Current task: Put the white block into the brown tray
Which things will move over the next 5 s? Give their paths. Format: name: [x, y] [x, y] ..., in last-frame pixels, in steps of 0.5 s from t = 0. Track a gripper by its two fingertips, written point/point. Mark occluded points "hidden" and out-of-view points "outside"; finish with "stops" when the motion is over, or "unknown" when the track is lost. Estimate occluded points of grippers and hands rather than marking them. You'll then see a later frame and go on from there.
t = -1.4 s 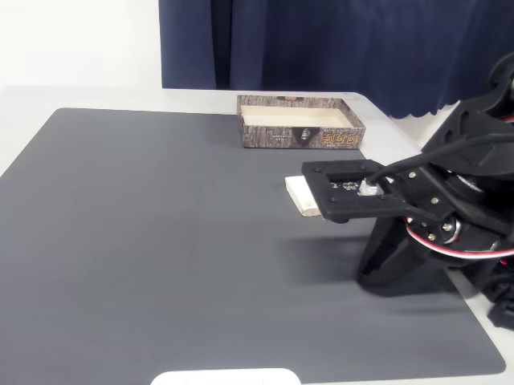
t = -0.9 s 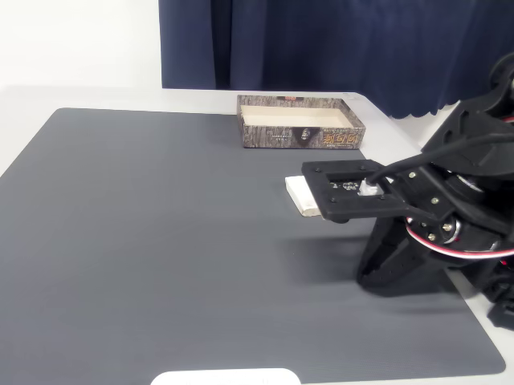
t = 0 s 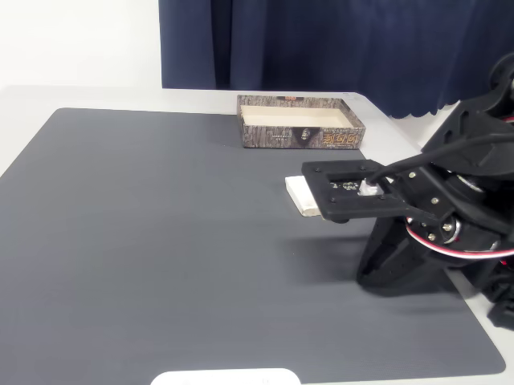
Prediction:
gripper: [372, 283]/[372, 283] [372, 283]/[372, 283] [374, 285]/[374, 285] [378, 287]/[378, 287] [365, 251]/[365, 251] [322, 243]/[322, 243] [313, 220]/[313, 220] [309, 196]/[309, 196] [304, 182]/[304, 182] [312, 180]/[312, 180] [329, 185]/[329, 185]

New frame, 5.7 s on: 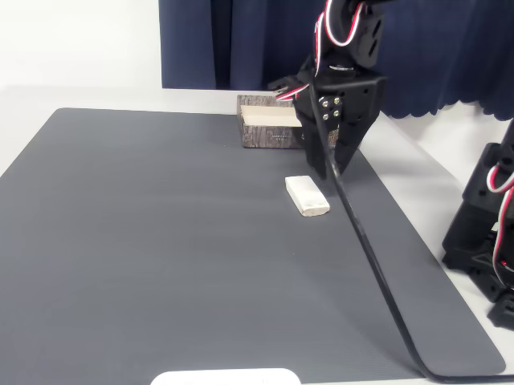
gripper: [329, 180]/[323, 181] [330, 178]/[304, 182] [333, 180]/[296, 186] [332, 180]/[292, 187] [321, 188]/[283, 195] [317, 190]/[282, 196] [316, 192]/[283, 198] [314, 190]/[282, 196] [314, 193]/[282, 200] [315, 193]/[286, 199] [312, 195]/[292, 199]

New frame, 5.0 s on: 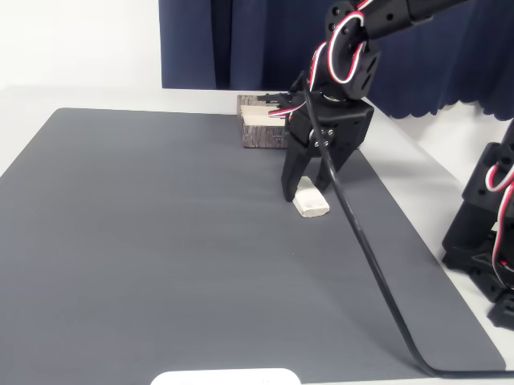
white block: [308, 197] [305, 173] [303, 149] [304, 119] [309, 97] [308, 100] [301, 105] [300, 107] [299, 108] [298, 106] [297, 111]
gripper: [312, 195]/[292, 199] [312, 195]/[293, 199] [313, 167]/[293, 169] [305, 105]/[285, 103] [316, 97]/[297, 95] [314, 102]/[296, 100] [306, 109]/[289, 107] [304, 112]/[287, 111] [301, 106]/[293, 111] [296, 101]/[297, 109] [291, 105]/[295, 114]

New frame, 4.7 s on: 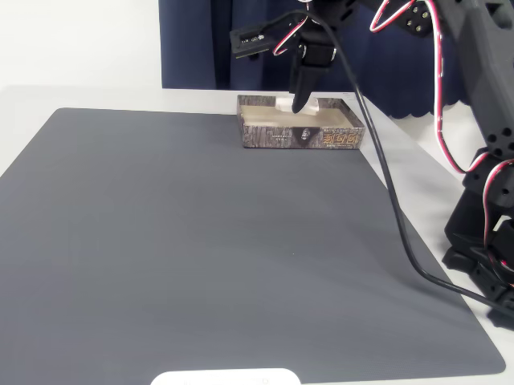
white block: [297, 105] [296, 115] [292, 120] [291, 123] stops
gripper: [293, 101]/[296, 110] [291, 112]/[295, 121] [287, 118]/[293, 130] [287, 114]/[294, 131] [304, 103]/[304, 103] [303, 110]/[303, 110] [315, 158]/[315, 158] [334, 249]/[334, 249] [332, 265]/[332, 265] [370, 275]/[370, 275] [377, 292]/[378, 295]

